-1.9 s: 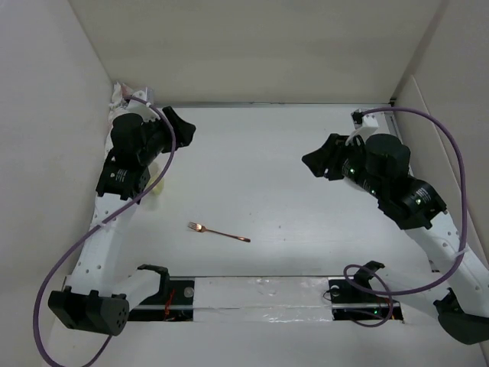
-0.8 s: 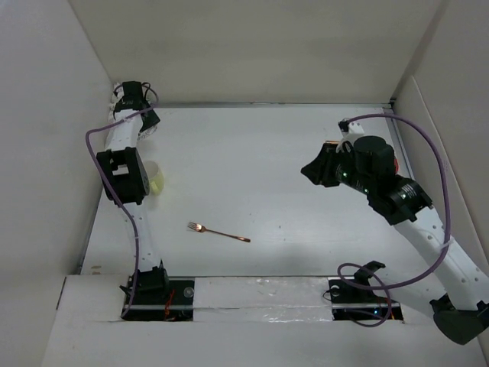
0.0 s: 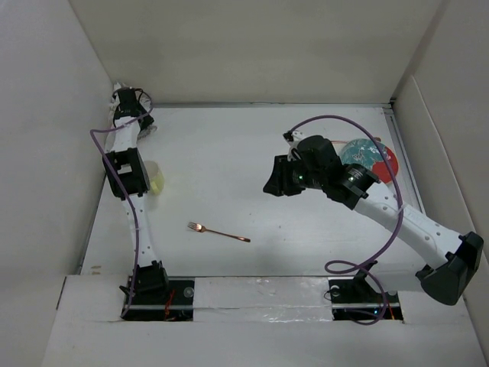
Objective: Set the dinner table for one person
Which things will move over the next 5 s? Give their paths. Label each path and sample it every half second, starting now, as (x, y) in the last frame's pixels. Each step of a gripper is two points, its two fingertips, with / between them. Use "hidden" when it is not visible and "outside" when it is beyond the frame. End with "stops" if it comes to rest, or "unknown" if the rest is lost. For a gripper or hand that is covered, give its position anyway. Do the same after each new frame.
animal-print cloth placemat: (131, 122) (140, 124) (224, 138) (277, 148) (277, 146) stops
robot's left gripper: (146, 127)/(151, 123) (186, 119)/(188, 118) (279, 129)/(285, 130) (263, 156)/(266, 157) (275, 162)/(285, 165) (277, 161)/(286, 164) (278, 164)/(286, 166) (278, 162)/(284, 164) (277, 160)/(283, 162) stops
robot's right gripper: (264, 188)/(270, 187) (261, 175)/(267, 174) (296, 156)/(308, 157) (312, 165)/(312, 165) (310, 170)/(310, 170) (312, 174)/(312, 174) (312, 180)/(312, 180) (312, 184)/(312, 184) (312, 187)/(312, 187) stops

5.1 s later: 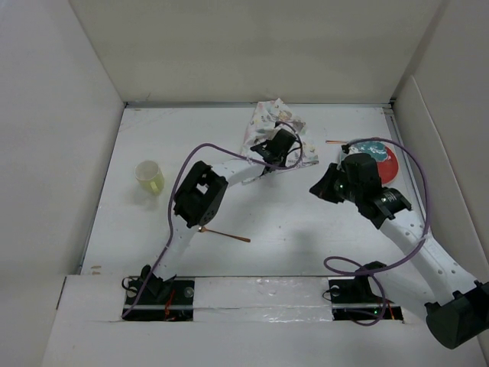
animal-print cloth placemat: (277, 142) (270, 143) (260, 143) (256, 148) (256, 148) (256, 148) (256, 148) (260, 142) (273, 125) (266, 139) (254, 116)
robot's left gripper: (276, 161)/(278, 161) (237, 143)/(239, 143) (192, 143)/(194, 142) (199, 151)/(201, 150) (200, 150)/(202, 150) (200, 151)/(202, 151) (200, 152)/(202, 151) (201, 132)/(203, 131) (133, 59)/(134, 57) (150, 85)/(151, 83) (149, 56)/(150, 54)
robot's right gripper: (310, 189)/(310, 189) (298, 170)/(303, 171) (297, 164)/(297, 164) (289, 171)/(290, 171) (285, 170)/(289, 169) (286, 167)/(289, 167) (289, 167)/(289, 167) (306, 145)/(306, 145) (375, 88)/(375, 88) (354, 91)/(354, 91) (347, 47)/(347, 47)

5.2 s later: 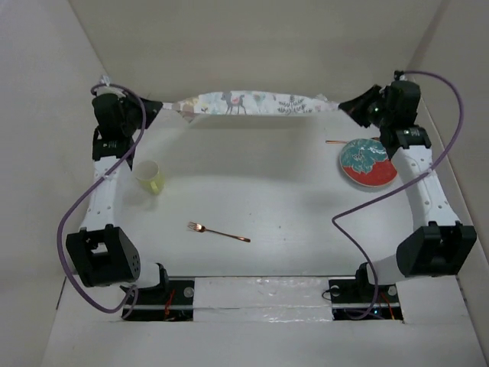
animal-print cloth placemat: (248, 105) (250, 149) (253, 165) (254, 169) stops
robot's left gripper: (159, 104)/(161, 103) (176, 171)/(178, 169) (175, 185)/(176, 184) (173, 193)/(174, 192) (171, 198)/(178, 193) (201, 162)/(203, 161) (236, 175)/(245, 176) (241, 180)/(249, 182) (244, 176)/(251, 178) (237, 168)/(244, 169) (233, 164)/(239, 165)
robot's right gripper: (340, 105)/(340, 105) (324, 172)/(324, 172) (329, 200)/(329, 200) (332, 204)/(332, 204) (331, 198)/(335, 202) (368, 175)/(368, 175) (386, 179)/(387, 190) (377, 184)/(376, 194) (375, 178)/(374, 186) (374, 177)/(374, 183) (377, 183)/(377, 185)

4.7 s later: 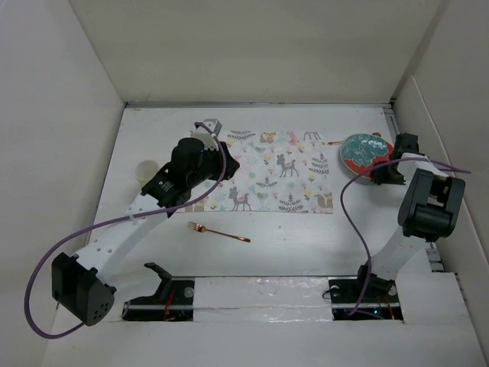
red and teal plate: (368, 157) (372, 162) (340, 150) (265, 150) (252, 158) (253, 167) stops
pale yellow mug: (151, 177) (151, 177) (151, 177) (151, 177) hidden hidden (151, 177) (151, 177) hidden hidden (167, 156)
robot's left gripper: (233, 163)/(239, 164) (232, 163)/(239, 164) (230, 151)/(237, 152) (221, 143)/(228, 144) (205, 146)/(212, 146) (204, 149)/(210, 148) (196, 136)/(205, 135) (174, 131)/(177, 130) (159, 152)/(167, 151) (163, 164)/(172, 164) (155, 171)/(164, 171)
robot's right gripper: (374, 177)/(374, 181) (385, 174)/(385, 174) (368, 170)/(368, 170) (286, 156)/(286, 156) (273, 159)/(273, 159) (275, 172)/(276, 174) (280, 158)/(285, 162) (198, 166)/(198, 166) (141, 198)/(159, 189) (149, 192)/(165, 184) (156, 180)/(158, 179)

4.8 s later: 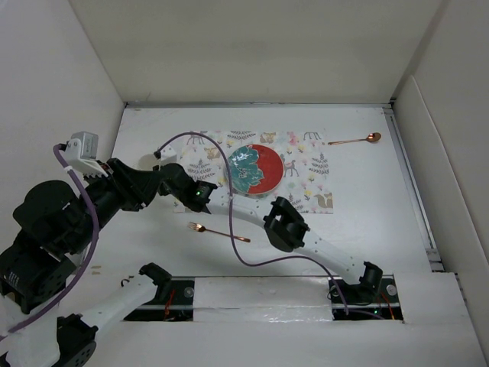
pale yellow mug: (151, 171) (198, 128) (300, 102) (306, 111) (309, 120) (311, 125) (311, 130) (310, 134) stops
robot's left gripper: (158, 170)/(167, 170) (159, 164)/(167, 164) (202, 158)/(209, 158) (216, 158)/(223, 157) (219, 157)/(226, 157) (220, 156)/(227, 156) (221, 159)/(228, 158) (221, 159)/(228, 159) (220, 157)/(227, 157) (218, 163)/(225, 163) (211, 160)/(219, 160)
robot's right gripper: (155, 180)/(157, 180) (169, 162)/(172, 161) (297, 112)/(299, 112) (313, 125)/(316, 126) (307, 127)/(309, 127) (310, 132)/(312, 132) (311, 133)/(315, 135) (311, 131)/(324, 136) (367, 122)/(367, 122) (358, 133)/(364, 139) (360, 141)/(366, 148)

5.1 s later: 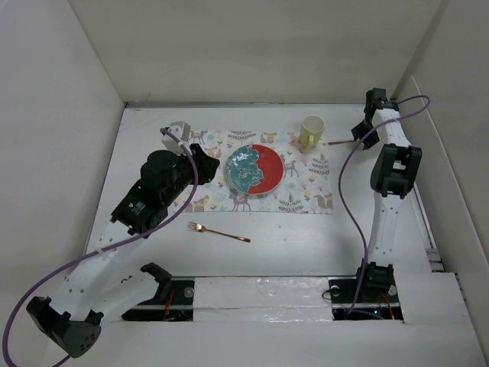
copper spoon: (355, 140) (355, 140) (359, 147) (357, 169) (358, 175) (341, 154) (295, 163) (293, 167) stops
robot's left gripper: (211, 160)/(218, 160) (211, 160)/(218, 161) (205, 159)/(213, 159) (207, 163)/(215, 164) (202, 169)/(210, 169) (205, 169)/(212, 168) (209, 187)/(211, 186) (210, 223)/(216, 218) (209, 234)/(220, 224) (208, 239)/(219, 230) (218, 235)/(224, 228)
robot's right gripper: (359, 141)/(366, 149) (356, 140)/(360, 145) (359, 152)/(359, 152) (358, 177)/(361, 178) (361, 175)/(361, 175) (339, 133)/(339, 133) (294, 166)/(294, 166) (292, 168)/(292, 168) (289, 167)/(297, 168) (284, 156)/(289, 157) (285, 176)/(290, 176)

